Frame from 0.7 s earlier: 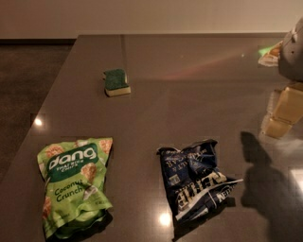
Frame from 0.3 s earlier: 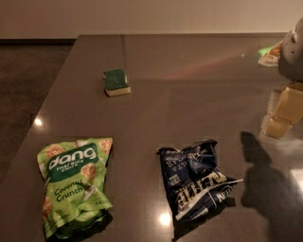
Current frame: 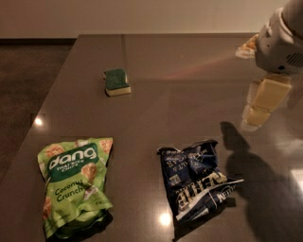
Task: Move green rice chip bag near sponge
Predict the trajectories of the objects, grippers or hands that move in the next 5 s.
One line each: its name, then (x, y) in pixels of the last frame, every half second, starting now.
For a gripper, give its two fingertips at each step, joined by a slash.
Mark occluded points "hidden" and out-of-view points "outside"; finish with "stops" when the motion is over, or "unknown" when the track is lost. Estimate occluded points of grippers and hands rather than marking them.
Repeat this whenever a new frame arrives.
green rice chip bag: (75, 185) (75, 185) (75, 185) (75, 185) (75, 185) (75, 185) (75, 185) (75, 186) (75, 185) (80, 175) (94, 149)
robot gripper: (237, 54)/(247, 129) (201, 46)/(224, 116) (164, 56)/(204, 120) (127, 73)/(184, 131) (100, 91)/(166, 144) (79, 108)/(149, 159) (58, 126)/(131, 173) (59, 142)/(119, 179) (70, 151)/(105, 174) (80, 145)/(103, 161) (97, 124)/(111, 133)

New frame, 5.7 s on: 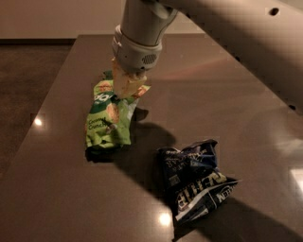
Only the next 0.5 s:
green rice chip bag: (111, 115) (119, 104)
robot gripper: (118, 95)/(121, 97) (127, 86)/(129, 89)

